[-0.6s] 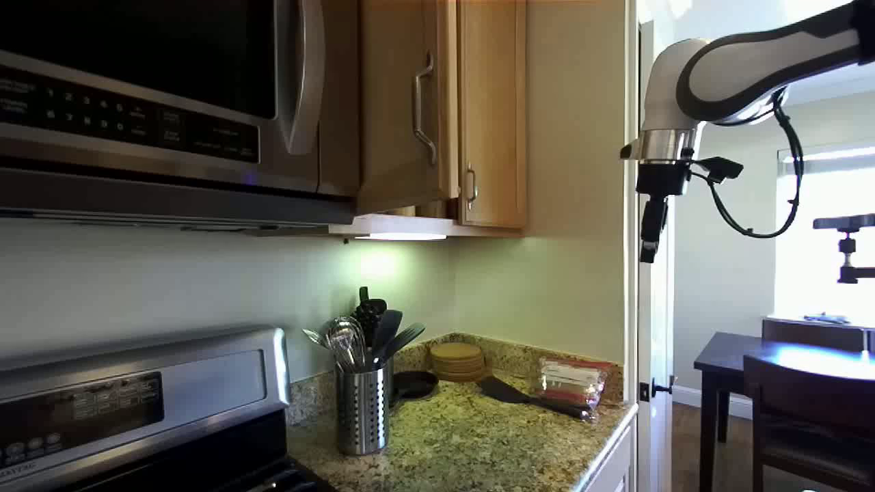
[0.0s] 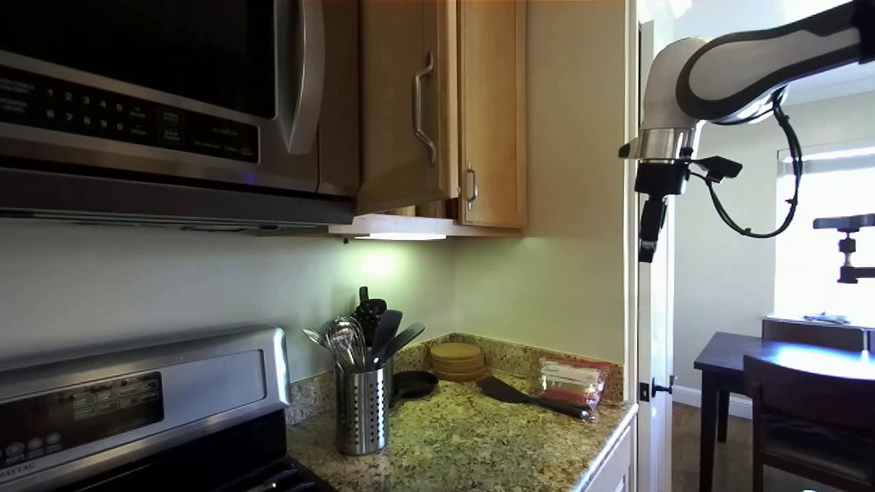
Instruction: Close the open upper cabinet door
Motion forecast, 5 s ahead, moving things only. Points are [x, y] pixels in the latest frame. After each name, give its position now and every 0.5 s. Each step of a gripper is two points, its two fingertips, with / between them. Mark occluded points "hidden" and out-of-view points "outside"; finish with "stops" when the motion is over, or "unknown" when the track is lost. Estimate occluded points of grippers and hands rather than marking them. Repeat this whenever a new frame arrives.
gripper: [648, 250]/[645, 259] [617, 216]/[617, 221] [570, 154]/[569, 154] [532, 126]/[529, 124] [528, 125]/[525, 121] [505, 91]/[502, 79] [478, 44]/[480, 6] outside outside outside outside

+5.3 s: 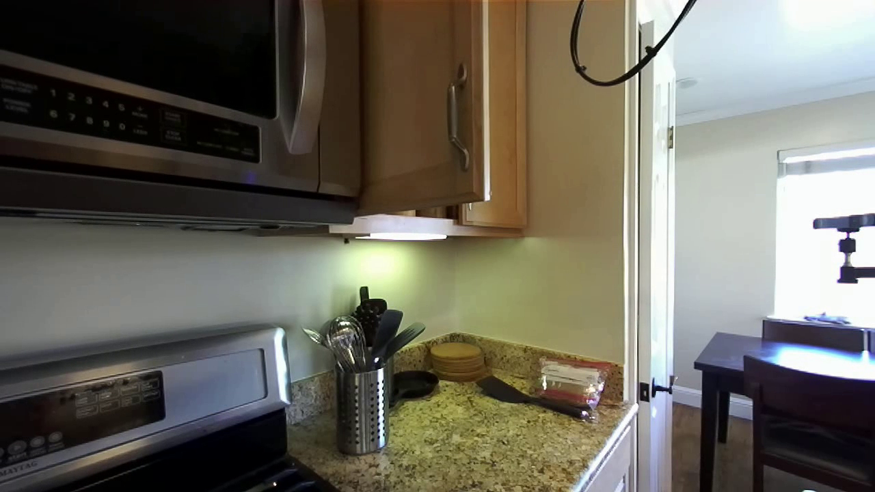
wooden cabinet door with metal handle: [424, 104] [438, 105] [448, 107] [448, 107] [447, 107] [446, 108] [442, 109] [434, 109] [430, 109] stops
gripper: [468, 7]/outside [503, 25]/[478, 11] [530, 82]/[505, 86] [531, 117]/[507, 127] [528, 113]/[509, 120] [526, 106]/[510, 113] [525, 117]/[507, 126] [514, 156]/[491, 171] [515, 141]/[492, 148] [528, 175]/[508, 174] [552, 227]/[532, 226]

